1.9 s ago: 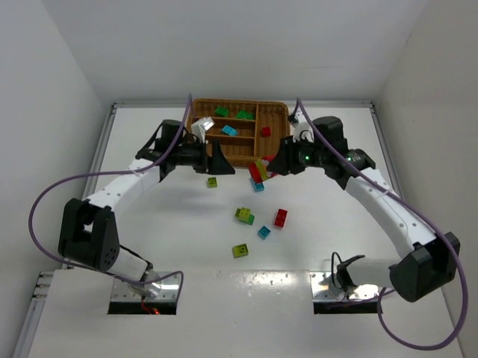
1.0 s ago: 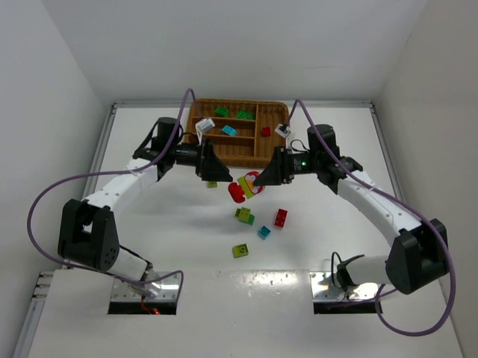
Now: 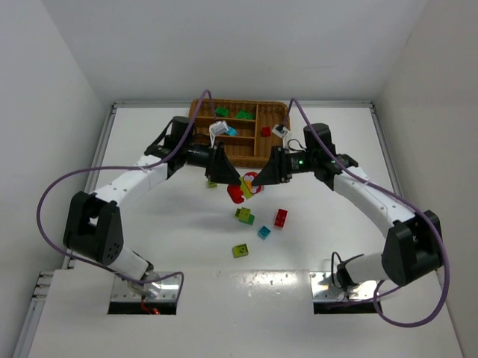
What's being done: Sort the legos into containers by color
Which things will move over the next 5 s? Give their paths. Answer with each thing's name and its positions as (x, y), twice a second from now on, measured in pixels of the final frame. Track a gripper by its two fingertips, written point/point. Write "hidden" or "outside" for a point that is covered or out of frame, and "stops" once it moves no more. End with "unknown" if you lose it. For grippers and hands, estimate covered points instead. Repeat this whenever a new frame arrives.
red brick with printed pattern: (253, 183) (255, 183) (253, 181) (253, 182) (253, 181) (264, 167) (268, 143) (262, 150) hidden hidden hidden
long lime brick: (245, 188) (246, 189) (245, 187) (246, 189) (247, 189) (242, 180) (234, 166) (225, 158) (222, 155) hidden hidden
long red brick: (238, 192) (240, 192) (238, 192) (238, 194) (239, 194) (234, 185) (227, 171) (221, 164) (218, 161) stops
rounded red brick: (234, 194) (236, 194) (235, 193) (235, 196) (235, 195) (231, 186) (223, 173) (217, 167) stops
robot's left gripper: (240, 177)/(242, 183) (244, 175)/(244, 176) (244, 177)/(243, 184) (245, 181)/(243, 184) (244, 180)/(243, 183) (237, 171)/(238, 173) (223, 158)/(228, 158) (214, 154)/(220, 152) (212, 152)/(219, 150) stops
robot's right gripper: (253, 182)/(255, 182) (254, 183)/(257, 183) (253, 181)/(255, 180) (253, 183)/(255, 182) (253, 180)/(256, 179) (263, 167)/(269, 166) (265, 135)/(273, 136) (261, 140)/(277, 143) (228, 157)/(245, 162) (217, 157)/(230, 161) (216, 158)/(224, 161)

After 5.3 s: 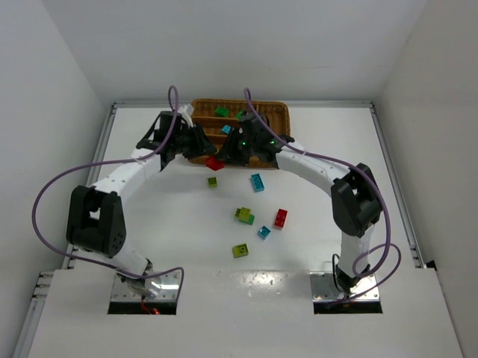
long lime brick: (215, 152) (216, 153) (217, 149) (219, 142) (221, 148) hidden hidden hidden hidden hidden hidden
long red brick: (216, 161) (219, 167) (236, 169) (269, 164) (281, 169) (278, 170) (274, 172) (272, 173) stops
rounded red brick: (214, 164) (217, 170) (235, 172) (268, 167) (278, 171) (276, 173) (273, 175) (270, 176) stops
robot's left gripper: (209, 152)/(216, 149) (209, 152)/(215, 149) (210, 148)/(217, 146) (209, 138)/(216, 135) (208, 146)/(224, 140) (238, 166)/(256, 164) (258, 171)/(271, 169) (258, 174)/(269, 175) (262, 174)/(271, 175) stops
robot's right gripper: (217, 158)/(223, 160) (217, 159)/(224, 161) (229, 167)/(236, 168) (274, 161)/(282, 163) (281, 166)/(289, 168) (279, 168)/(287, 170) (273, 169)/(281, 171) (272, 169)/(279, 171) stops

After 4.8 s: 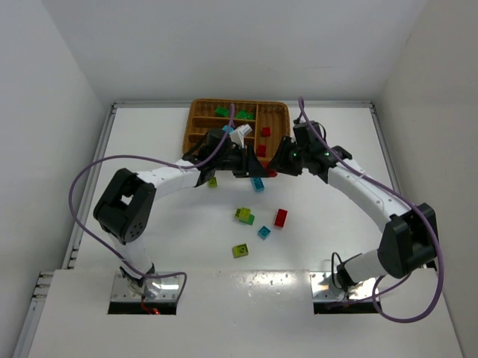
long red brick: (270, 170) (270, 171) (260, 150) (264, 134) (270, 134) (270, 134) (270, 134) (270, 134) (270, 134) hidden (269, 131)
rounded red brick: (268, 173) (269, 174) (248, 182) (239, 161) (249, 143) (272, 137) (276, 144) stops
rectangular red brick: (281, 218) (281, 218) (281, 218) (281, 218) (281, 218) (281, 218) (281, 217) (281, 211) (274, 169) (262, 139) (262, 139)
robot's left gripper: (263, 174)/(268, 174) (262, 175)/(267, 176) (241, 185)/(247, 184) (230, 165)/(237, 164) (241, 145)/(248, 144) (267, 137)/(282, 133) (237, 132)/(256, 129) (203, 157)/(223, 154) (189, 162)/(210, 157) (191, 182)/(214, 179) (199, 184)/(218, 182)
robot's right gripper: (270, 166)/(277, 168) (270, 167)/(277, 169) (264, 147)/(271, 150) (265, 128)/(272, 130) (279, 130)/(296, 136) (301, 163)/(322, 171) (274, 209)/(296, 214) (278, 218)/(285, 220) (272, 150)/(280, 152) (270, 148)/(289, 152) (289, 175)/(309, 180)

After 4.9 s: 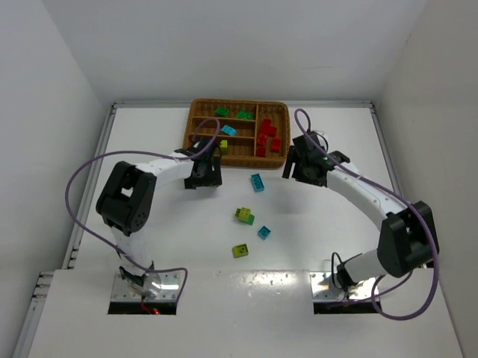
small square lime brick: (212, 182) (213, 181) (215, 181) (207, 150) (209, 142) stops
small square lime brick: (245, 213) (245, 213) (245, 213) (245, 213) (245, 213) (245, 213) (247, 209) (250, 203) (250, 199) (249, 195) (248, 192)
rectangular lime brick: (242, 215) (242, 215) (242, 215) (242, 215) (242, 215) (242, 215) (244, 210) (247, 203) (246, 199) (244, 195) (243, 192)
dark green brick: (246, 219) (246, 219) (246, 219) (246, 219) (246, 219) (246, 219) (247, 215) (248, 211) (246, 208) (243, 205) (240, 203)
robot's left gripper: (196, 188)/(216, 186) (203, 182)/(220, 180) (211, 179)/(222, 177) (203, 150)/(214, 147) (193, 141)/(213, 136) (185, 142)/(207, 136) (187, 154)/(208, 149) (194, 162)/(212, 160) (224, 172)/(231, 180) (241, 192)/(242, 202) (246, 194)/(245, 201)
robot's right gripper: (288, 175)/(308, 180) (288, 176)/(309, 181) (287, 178)/(307, 183) (281, 181)/(301, 184) (244, 210)/(266, 203) (240, 216)/(260, 205) (243, 216)/(251, 209) (249, 210)/(255, 205) (248, 208)/(251, 205) (249, 199)/(251, 196) (248, 197)/(250, 195)

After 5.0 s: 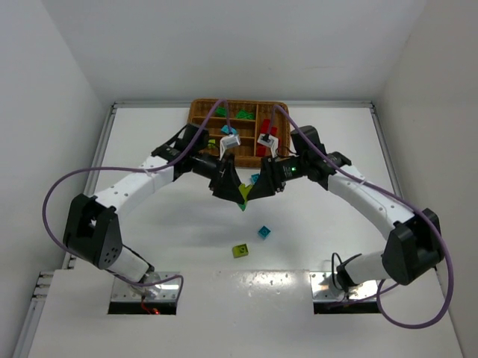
small square lime brick: (248, 192) (248, 192) hidden hidden (238, 149) (237, 151) hidden hidden hidden hidden (238, 151)
rectangular lime brick: (243, 192) (238, 189) (222, 174) (206, 161) (200, 158) (212, 155) (218, 153) (217, 152) (218, 152) (215, 147) (209, 140)
dark green brick: (240, 203) (236, 199) (220, 182) (206, 167) (200, 164) (212, 161) (217, 159) (217, 159) (217, 163) (241, 166) (268, 160)
robot's left gripper: (246, 194)/(245, 202) (246, 193)/(246, 196) (234, 181)/(236, 184) (202, 162)/(209, 159) (197, 160)/(204, 157) (211, 154)/(216, 152) (218, 152)/(221, 150) (219, 155)/(221, 154) (218, 153)/(221, 151) (217, 149)/(220, 147) (203, 138)/(209, 135)
robot's right gripper: (248, 197)/(250, 195) (248, 196)/(250, 194) (258, 174)/(263, 173) (243, 145)/(250, 145) (236, 143)/(251, 144) (228, 166)/(239, 163) (222, 170)/(229, 167) (217, 164)/(218, 164) (215, 163)/(218, 163) (239, 177)/(245, 177) (271, 173)/(278, 172)

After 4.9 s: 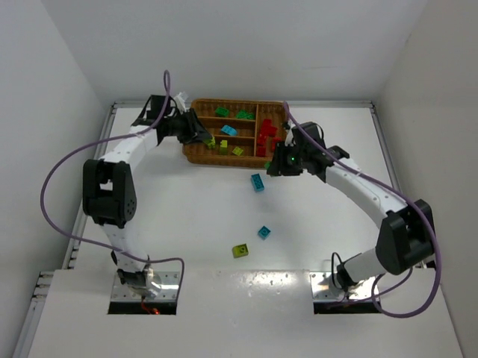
rectangular lime brick: (209, 139) (210, 145) (211, 149) stops
dark green brick: (270, 166) (255, 135) (245, 109) (248, 111) (249, 116) (249, 116) (249, 116) (249, 116) hidden hidden (249, 116)
long blue brick: (257, 182) (257, 182) (257, 182) (257, 182) (257, 182) (257, 182) (257, 182) (258, 182) hidden (241, 129) (241, 129)
robot's left gripper: (205, 140)/(211, 137) (191, 149)/(207, 142) (184, 147)/(204, 140) (183, 155)/(203, 147) (182, 157)/(202, 150) (182, 159)/(202, 152) (183, 159)/(204, 153) (181, 160)/(202, 153) (177, 161)/(198, 155) stops
robot's right gripper: (269, 172)/(276, 172) (262, 151)/(270, 151) (246, 110)/(254, 111) (243, 102)/(250, 103) (243, 102)/(257, 104) (252, 182)/(273, 179) (253, 193)/(270, 189) (259, 186)/(266, 185) (241, 134)/(248, 134) (238, 121)/(256, 122) (259, 175)/(280, 172)

